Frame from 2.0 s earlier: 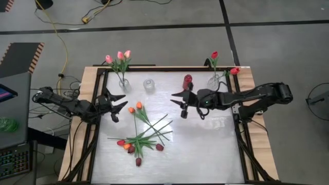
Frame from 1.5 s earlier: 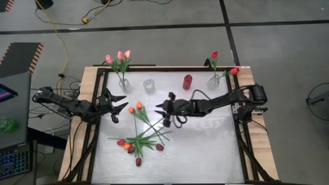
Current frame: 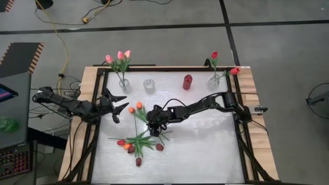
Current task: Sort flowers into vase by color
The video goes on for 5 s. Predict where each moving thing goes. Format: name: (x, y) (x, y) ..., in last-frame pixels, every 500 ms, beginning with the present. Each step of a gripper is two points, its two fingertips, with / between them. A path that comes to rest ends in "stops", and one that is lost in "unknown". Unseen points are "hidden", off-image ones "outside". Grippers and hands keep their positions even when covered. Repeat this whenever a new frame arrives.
orange tulip: (145, 121) (145, 121) (145, 121) (144, 121) (147, 119) (153, 110) (170, 102) (177, 95) (165, 90) (157, 92) (155, 92)
robot's left gripper: (127, 98)/(129, 103) (127, 98)/(129, 103) (127, 98)/(129, 103) (127, 98)/(129, 103) (127, 97)/(129, 103) (127, 97)/(129, 102) (127, 97)/(128, 102) (130, 100)/(132, 105) (138, 99)/(140, 104) (151, 92)/(153, 96) (160, 90)/(162, 94)
robot's right gripper: (146, 126)/(147, 121) (146, 127)/(146, 122) (147, 125)/(147, 121) (147, 122)/(147, 122) (150, 120)/(150, 120) (157, 112)/(157, 111) (173, 103)/(173, 103) (180, 97)/(181, 97) (172, 94)/(172, 94) (163, 97)/(163, 96) (162, 96)/(162, 95)

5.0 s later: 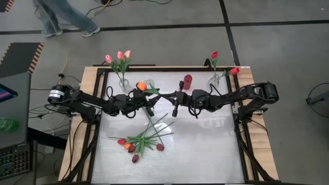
orange tulip: (155, 92) (155, 91) (153, 88) (144, 77) (131, 70) (132, 73) (135, 75) stops
robot's left gripper: (160, 90)/(162, 94) (161, 91)/(161, 91) (160, 87)/(160, 87) (150, 75)/(150, 75) (136, 69)/(136, 69) (137, 73)/(137, 73) (140, 75)/(140, 75) (138, 74)/(141, 76) (130, 79)/(134, 82) (132, 92)/(135, 96) (138, 99)/(140, 103)
robot's right gripper: (162, 96)/(162, 95) (162, 96)/(162, 95) (162, 98)/(164, 93) (167, 104)/(169, 98) (168, 105)/(170, 99) (168, 105)/(170, 99) (168, 105)/(170, 99) (168, 105)/(170, 99) (168, 105)/(169, 99) (162, 114)/(161, 107) (154, 127)/(151, 122)

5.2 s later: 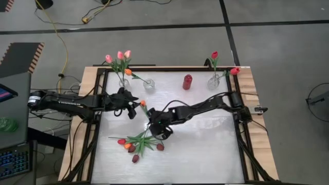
dark burgundy tulip: (142, 141) (142, 141) (142, 140) (140, 137) (140, 134) (149, 128) (163, 115) (169, 99) (170, 90) (171, 87) (171, 87)
robot's left gripper: (139, 99)/(141, 103) (139, 99)/(141, 103) (139, 99)/(141, 103) (139, 99)/(141, 103) (138, 97)/(141, 101) (138, 94)/(141, 98) (139, 94)/(141, 98) (144, 95)/(146, 99) (159, 96)/(160, 101) (171, 92)/(172, 97) (174, 87)/(176, 92)
robot's right gripper: (151, 131)/(148, 125) (150, 131)/(146, 126) (149, 128)/(147, 125) (149, 127)/(149, 126) (152, 126)/(151, 126) (162, 122)/(161, 122) (179, 116)/(179, 115) (180, 107)/(180, 106) (177, 99)/(177, 99) stops

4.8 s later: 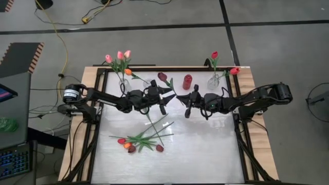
dark burgundy tulip: (171, 87) (172, 87) (172, 88) (177, 85) (183, 78) (189, 65) (188, 63) (188, 63) (188, 65) (186, 70) (186, 72)
robot's left gripper: (174, 89)/(176, 94) (175, 87)/(176, 90) (175, 88)/(175, 89) (176, 87)/(176, 87) (187, 77)/(187, 77) (191, 65)/(191, 65) (189, 64)/(189, 64) (189, 64)/(189, 64) (189, 64)/(189, 64) (187, 67)/(189, 70) (184, 69)/(186, 73)
robot's right gripper: (177, 97)/(177, 97) (176, 97)/(177, 97) (176, 98)/(177, 96) (184, 106)/(185, 100) (190, 113)/(191, 107) stops

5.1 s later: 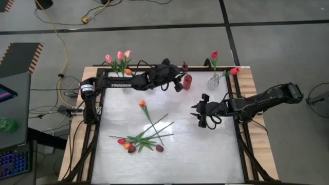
robot's left gripper: (183, 69)/(185, 73) (175, 79)/(176, 83) (175, 94)/(175, 99) (163, 102)/(164, 106) (155, 109)/(156, 113) (153, 127)/(153, 132) (149, 138)/(149, 143) (150, 142)/(149, 146) (149, 142)/(149, 146) (149, 143)/(149, 144) (155, 139)/(155, 139)
robot's right gripper: (190, 114)/(191, 108) (190, 114)/(191, 108) (187, 113)/(188, 107) (185, 114)/(185, 108) (172, 120)/(172, 114) (168, 124)/(168, 118) (168, 125)/(168, 118) (168, 125)/(168, 118) (168, 125)/(168, 118) (168, 125)/(168, 118) (170, 122)/(170, 116)

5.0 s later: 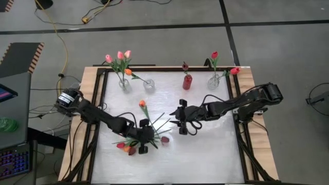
dark burgundy tulip: (145, 141) (157, 113) (164, 96) (164, 96) (165, 96) (165, 97) (176, 92) (187, 86) (200, 73) stops
robot's left gripper: (155, 139)/(155, 139) (164, 111)/(164, 111) (171, 92)/(171, 92) (172, 92)/(172, 92) (172, 93)/(172, 93) (172, 93)/(172, 93) (171, 89)/(172, 95) (171, 90)/(173, 97) stops
robot's right gripper: (170, 122)/(170, 116) (185, 115)/(185, 108) (183, 106)/(183, 99) (169, 104)/(170, 97) (163, 101)/(165, 94) (164, 98)/(164, 96) (170, 95)/(170, 94) (187, 86)/(187, 86) (198, 72)/(199, 72) (200, 69)/(201, 69) (197, 71)/(198, 71)

